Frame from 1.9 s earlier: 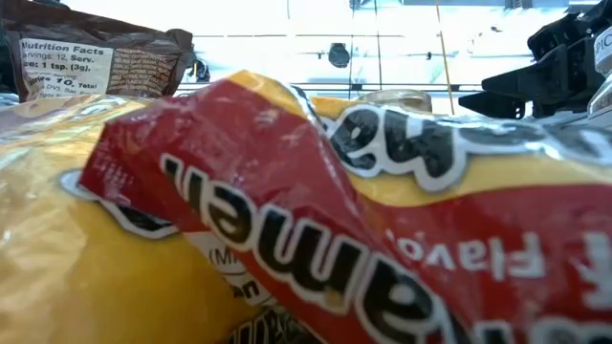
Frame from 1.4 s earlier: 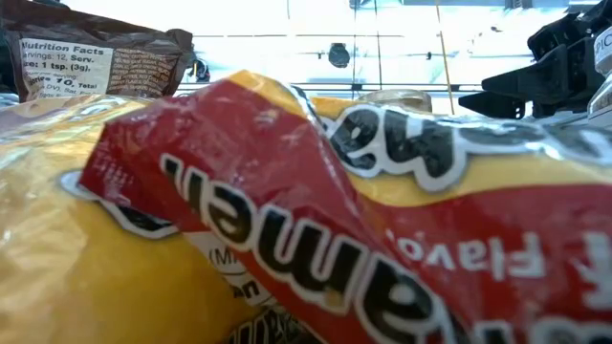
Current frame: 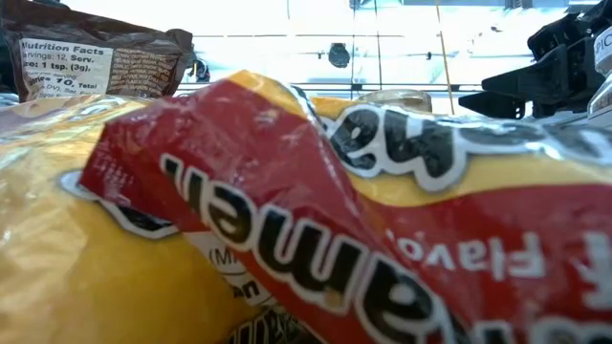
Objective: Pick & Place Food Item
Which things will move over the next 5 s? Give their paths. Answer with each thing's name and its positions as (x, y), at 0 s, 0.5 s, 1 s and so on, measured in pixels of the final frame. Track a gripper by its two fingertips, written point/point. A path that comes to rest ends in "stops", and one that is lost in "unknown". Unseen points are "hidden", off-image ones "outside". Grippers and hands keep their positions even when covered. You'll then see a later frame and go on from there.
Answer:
robot's left gripper: (182, 106)/(164, 92) (182, 106)/(164, 92) (182, 106)/(164, 92) (183, 98)/(166, 82) (182, 90)/(166, 72) (182, 89)/(167, 72) (182, 89)/(167, 72) (185, 99)/(178, 81) (185, 99)/(178, 82) (185, 98)/(177, 80) (175, 133)/(167, 107)
robot's right gripper: (481, 97)/(465, 106) (481, 97)/(465, 106) (481, 97)/(465, 106) (481, 97)/(465, 106) (481, 97)/(465, 106) (481, 97)/(465, 106) (477, 75)/(465, 75) outside outside/(493, 1) stops

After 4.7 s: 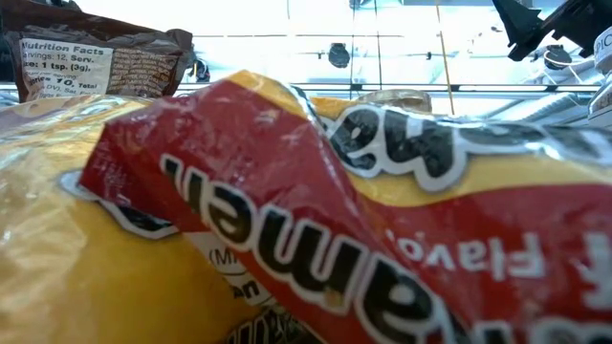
dark slender utensil: hidden hidden hidden hidden hidden hidden hidden (206, 72) (231, 64) (226, 59) hidden
robot's left gripper: (186, 95)/(174, 69) (138, 176)/(137, 153) (43, 234)/(70, 220) (17, 254)/(52, 244) (18, 256)/(34, 253) (34, 252)/(35, 252) (116, 177)/(116, 177) (191, 107)/(191, 107) (221, 102)/(221, 102) (240, 156)/(240, 156) (237, 176)/(239, 178)

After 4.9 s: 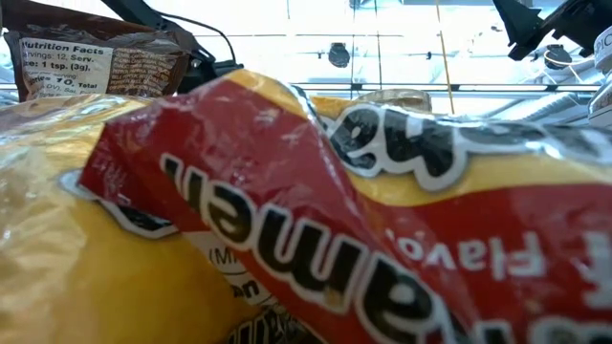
robot's left gripper: (237, 179)/(238, 181) (231, 141)/(240, 143) (193, 147)/(199, 131) (52, 212)/(70, 196) outside outside outside (2, 233)/(3, 233) (88, 187)/(88, 187) (202, 69)/(202, 69) (242, 55)/(242, 55)

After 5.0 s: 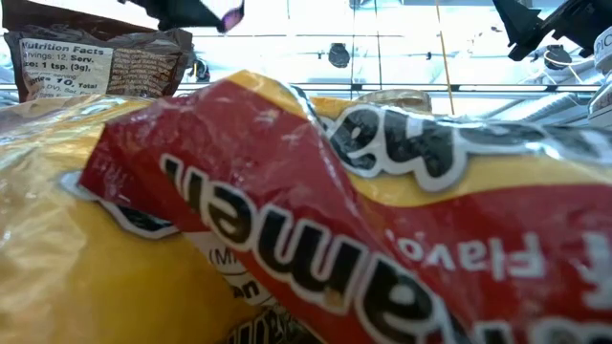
purple utensil: (233, 16) (256, 75) hidden hidden hidden hidden hidden hidden hidden hidden hidden
robot's left gripper: (242, 55)/(242, 55) (236, 145)/(236, 145) (239, 178)/(239, 178) (242, 180)/(243, 180) (230, 166)/(236, 169) (212, 146)/(223, 137) (174, 183)/(181, 167) (167, 228)/(169, 222) (150, 245)/(154, 245) (144, 247)/(146, 247) (146, 235)/(147, 234)

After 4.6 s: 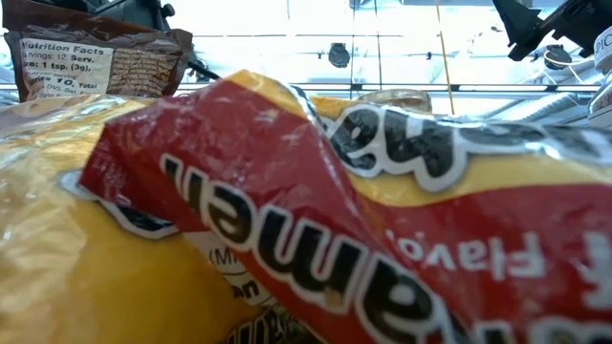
robot's left gripper: (145, 247)/(146, 247) (149, 233)/(149, 233) (155, 232)/(157, 231) (181, 222)/(184, 221) (172, 226)/(174, 224) (136, 235)/(139, 234) (119, 236)/(122, 237) (117, 237)/(117, 237) (128, 235)/(128, 235) (116, 236)/(118, 236) (124, 222)/(124, 222)

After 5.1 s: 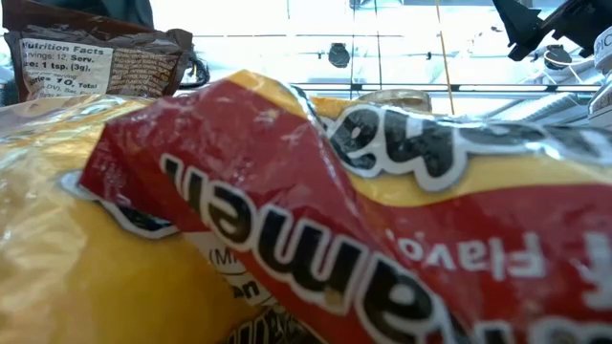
robot's left gripper: (114, 228)/(114, 229) (108, 247)/(107, 249) (108, 252)/(107, 252) (164, 184)/(164, 184) (263, 74)/(263, 74) (264, 125)/(265, 125) (242, 185)/(243, 185) (244, 181)/(248, 183) (229, 167)/(235, 169) (220, 121)/(225, 116) (152, 192)/(161, 189)

